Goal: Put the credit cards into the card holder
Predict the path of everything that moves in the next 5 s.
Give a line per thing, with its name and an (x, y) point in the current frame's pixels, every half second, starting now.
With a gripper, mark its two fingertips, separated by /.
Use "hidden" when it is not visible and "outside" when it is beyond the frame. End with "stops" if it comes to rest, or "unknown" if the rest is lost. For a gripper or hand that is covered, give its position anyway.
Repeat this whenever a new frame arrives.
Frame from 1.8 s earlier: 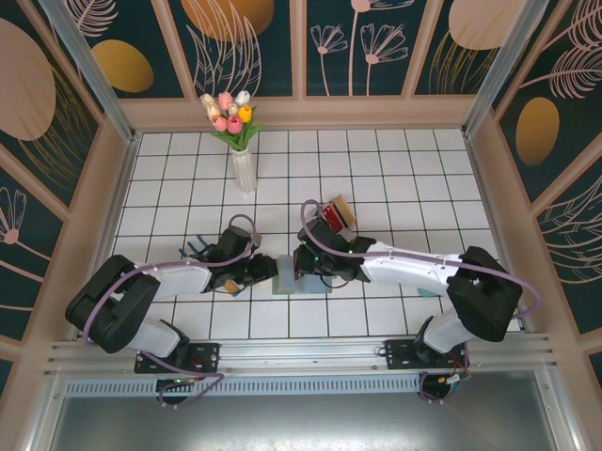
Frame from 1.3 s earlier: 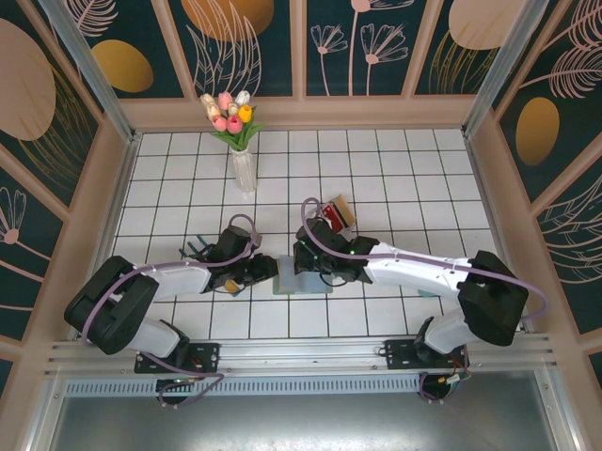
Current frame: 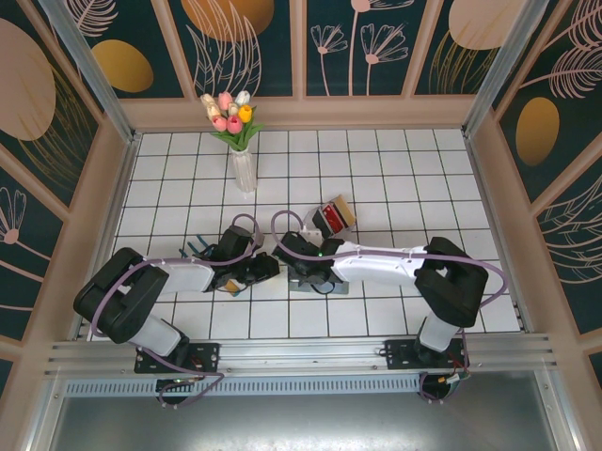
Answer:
black credit card with chip: hidden hidden (326, 271) (325, 271) (322, 272) (318, 271) (310, 269) (308, 271) (305, 271) stops
robot's left gripper: (276, 273)/(280, 271) (277, 270)/(287, 267) (282, 270)/(292, 267) (285, 269)/(295, 266) (287, 269)/(294, 267) (287, 269)/(293, 268) (287, 269)/(292, 268) (287, 270)/(291, 268) (287, 269)/(291, 268) (278, 266)/(286, 264) (288, 234)/(300, 230)
robot's right gripper: (304, 268)/(305, 268) (330, 266)/(331, 266) (327, 270)/(327, 270) (331, 271)/(331, 272) (324, 271)/(325, 271) (323, 272)/(324, 272) (312, 268)/(314, 269) (315, 270)/(323, 274) (310, 271)/(312, 272) (317, 238)/(328, 241) (327, 211)/(341, 209)

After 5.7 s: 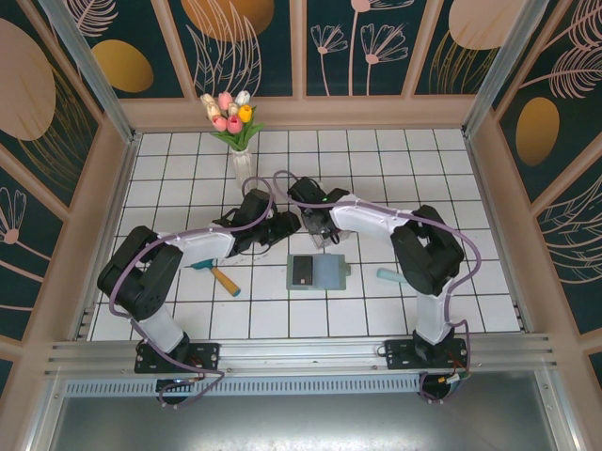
clear plastic box of cards: (329, 223) (332, 221) (333, 221) (333, 221) (334, 221) (334, 221) (334, 221) (334, 221) (335, 220) (338, 218) (343, 216)
robot's right gripper: (319, 222)/(330, 218) (325, 220)/(335, 216) (327, 219)/(333, 216) (328, 218)/(335, 215) (330, 215)/(335, 213) (330, 212)/(334, 210) (328, 209)/(335, 207) (328, 222)/(337, 218) (331, 218)/(336, 216) (333, 214)/(335, 212) (331, 205)/(332, 205)

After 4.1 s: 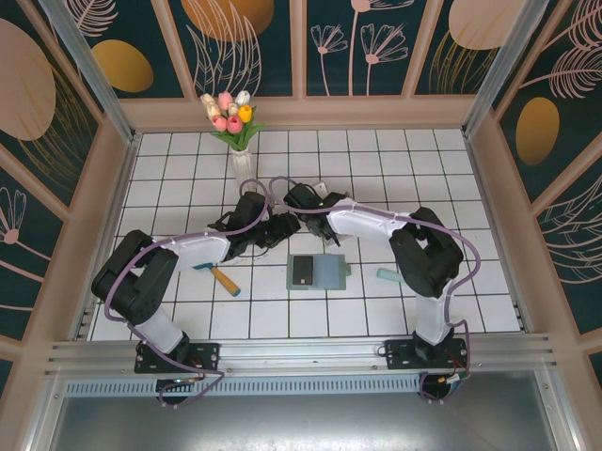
plain black credit card: hidden hidden (329, 202) (324, 208) (317, 216) (315, 220) (316, 222) (316, 223) (315, 230) (311, 247) (305, 265)
robot's left gripper: (288, 233)/(298, 226) (288, 233)/(298, 226) (286, 227)/(298, 218) (302, 204)/(305, 195) (308, 208)/(309, 205) (309, 221)/(310, 219) (310, 221)/(310, 221) (309, 222)/(310, 220) (310, 227)/(310, 226) (301, 252)/(302, 252) (300, 262)/(300, 262)
robot's right gripper: (331, 217)/(337, 215) (333, 212)/(335, 212) (332, 205)/(333, 205) (326, 205)/(326, 205) (324, 209)/(324, 210) (326, 221)/(327, 222) (325, 221)/(328, 224) (326, 221)/(326, 221) (327, 224)/(329, 226) (343, 247)/(356, 255) (338, 266)/(360, 273)

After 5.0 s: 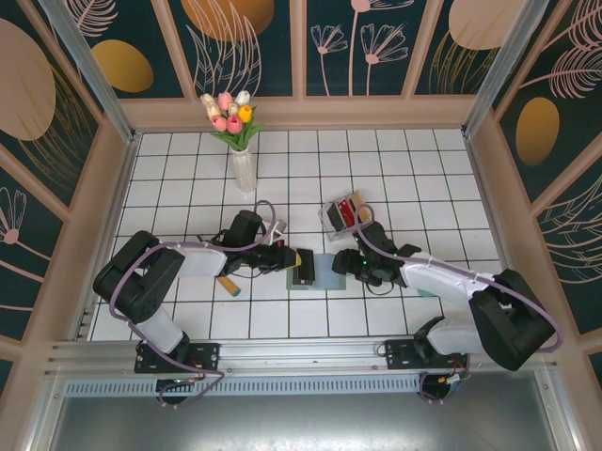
plain black credit card: (305, 265) (308, 267) (311, 267) (312, 265) (317, 271) (325, 270) (332, 269) stops
robot's left gripper: (300, 262)/(300, 262) (304, 268)/(304, 267) (305, 263)/(305, 263) (307, 264)/(307, 264) (311, 269)/(311, 269) (318, 268)/(318, 268) (326, 267)/(327, 267) (316, 265)/(326, 262) (310, 258)/(322, 256) (290, 232)/(303, 226) (289, 234)/(302, 228)
robot's right gripper: (338, 266)/(360, 273) (344, 268)/(356, 271) (348, 267)/(352, 268) (348, 267)/(352, 268) (348, 267)/(352, 268) (347, 267)/(351, 268) (347, 267)/(351, 268) (348, 266)/(352, 267) (345, 253)/(358, 257) (367, 195)/(390, 206) (339, 197)/(356, 206)

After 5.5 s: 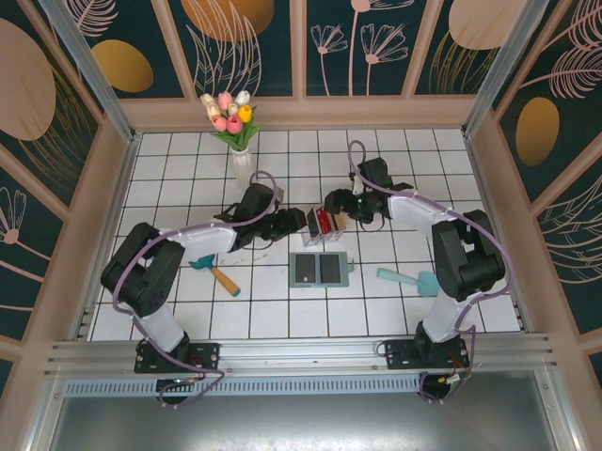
robot's right gripper: (328, 207)/(348, 214) (331, 205)/(355, 203) (336, 210)/(360, 205) (339, 206)/(358, 202) (340, 208)/(349, 205) (335, 209)/(348, 206) (336, 210)/(345, 208) (337, 209)/(345, 207) (338, 208)/(345, 207) stops

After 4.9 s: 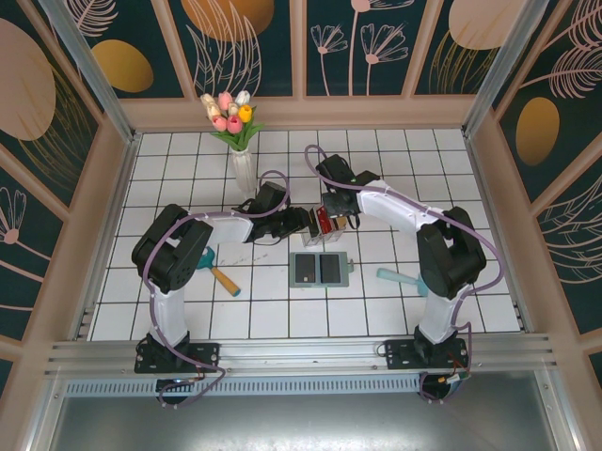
orange credit card: (338, 218) (336, 215) (336, 214) (330, 194) (316, 193) (314, 194) (314, 195) (313, 196) (310, 201) (306, 207) (305, 210)
orange credit card: (339, 218) (336, 215) (336, 214) (330, 194) (316, 193) (314, 194) (315, 195) (324, 191) (343, 190) (336, 207) (337, 214)
robot's left gripper: (297, 227)/(307, 222) (297, 228)/(307, 222) (292, 230)/(305, 224) (289, 206)/(303, 194) (310, 194)/(313, 184) (312, 191)/(312, 190) (311, 193)/(311, 191) (311, 194)/(311, 192) (309, 196)/(309, 196) (302, 203)/(302, 203) (302, 206)/(302, 205)
robot's right gripper: (341, 206)/(342, 206) (340, 202)/(340, 202) (338, 203)/(338, 203) (337, 187)/(337, 187) (323, 187)/(323, 187) (317, 187)/(323, 190) (318, 189)/(320, 190) (324, 187)/(325, 187) (348, 183)/(349, 184) (338, 201)/(339, 201) (334, 208)/(341, 208)

